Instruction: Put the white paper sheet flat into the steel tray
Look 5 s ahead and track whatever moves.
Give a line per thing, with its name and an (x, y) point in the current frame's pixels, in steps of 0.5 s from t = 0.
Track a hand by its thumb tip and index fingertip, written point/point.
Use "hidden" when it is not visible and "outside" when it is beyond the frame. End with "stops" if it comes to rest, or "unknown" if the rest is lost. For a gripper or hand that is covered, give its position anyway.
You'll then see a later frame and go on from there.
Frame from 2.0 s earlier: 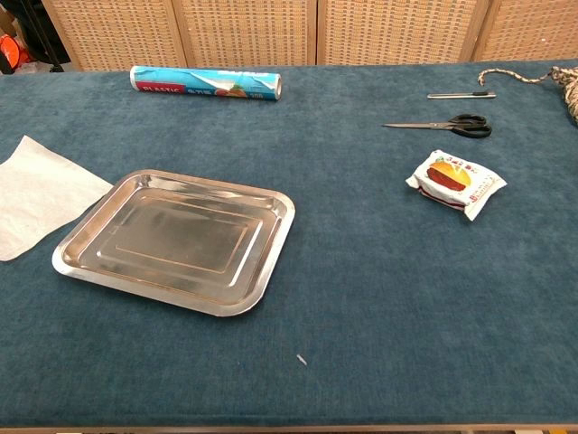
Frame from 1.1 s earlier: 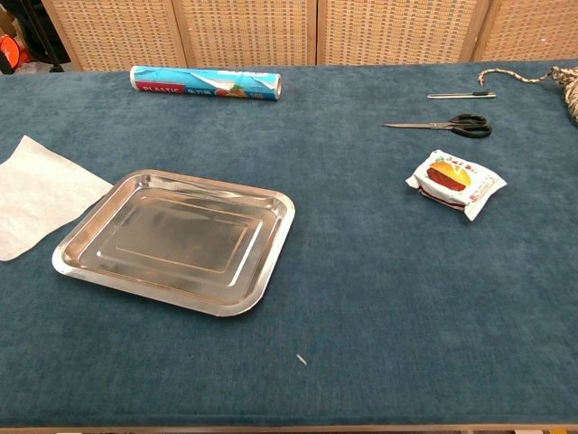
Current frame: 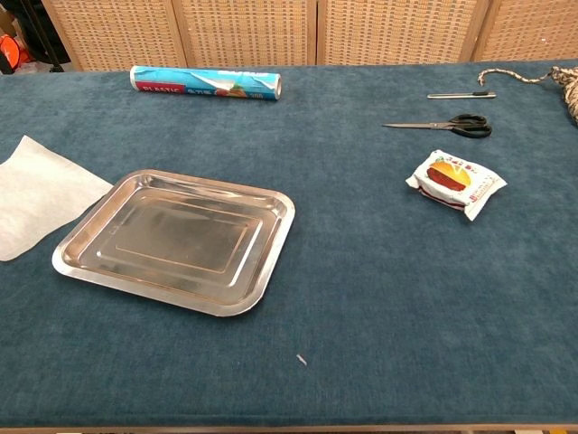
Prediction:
white paper sheet: (22, 196) (22, 196) (22, 196) (22, 196) (22, 196) (22, 196) (22, 196) (22, 196) (22, 196) (21, 191) (26, 177)

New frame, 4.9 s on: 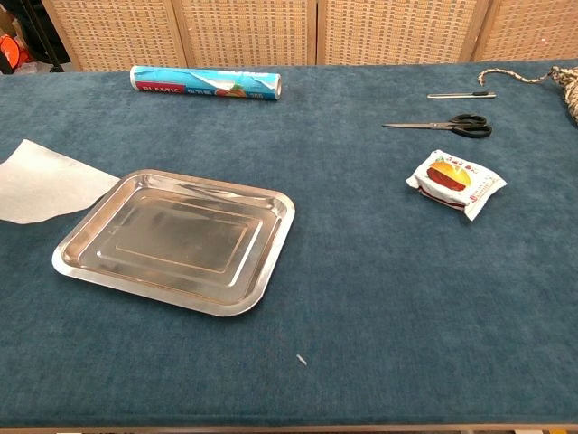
white paper sheet: (24, 181) (29, 166) (42, 145) (70, 116) (103, 131) (138, 152) (155, 162) (171, 190) (188, 207) (194, 214) (196, 217)
five-fingered robot hand: outside outside outside outside (43, 75)/(50, 71) (72, 91)/(78, 87) (87, 103)/(94, 99) (92, 148)/(99, 144) (107, 193)/(113, 189) (113, 213)/(118, 208) (116, 220)/(121, 216)

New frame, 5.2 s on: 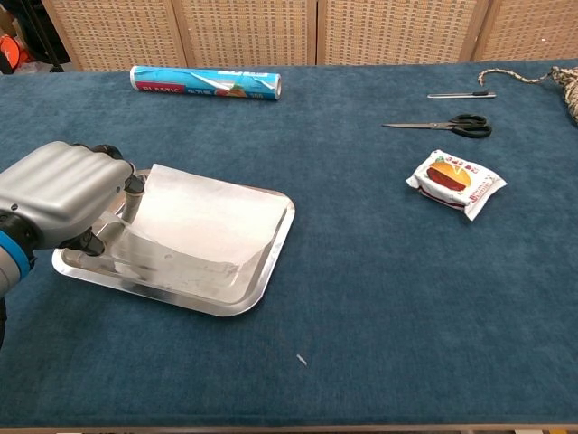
white paper sheet: (199, 219) (205, 222) (186, 227) (183, 232) stops
five-fingered robot hand: (121, 225)/(126, 222) (123, 230)/(128, 226) (102, 231)/(107, 227) (101, 257)/(107, 234) (99, 268)/(111, 224) (108, 228)/(120, 173) (116, 199)/(132, 132) (150, 220)/(168, 167) (157, 269)/(189, 205) (147, 286)/(185, 220) (156, 291)/(191, 222)

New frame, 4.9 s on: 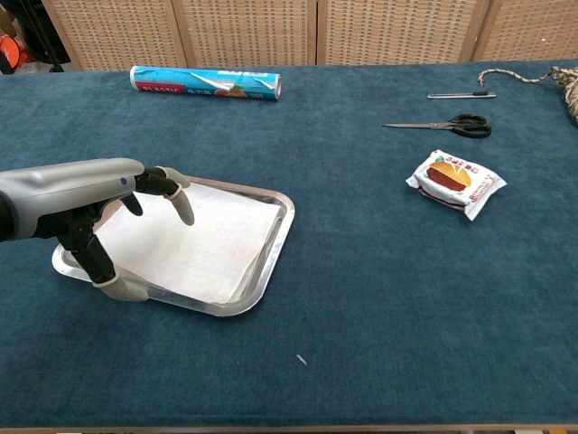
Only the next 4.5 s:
five-fingered robot hand: (146, 296)/(191, 223) (192, 274)/(195, 215) (191, 295)/(191, 239) (205, 303)/(199, 248) (226, 303)/(217, 247) (240, 306)/(227, 251) (246, 297)/(232, 240) (249, 278)/(239, 217) (161, 165)/(170, 102) (3, 156)/(24, 66)

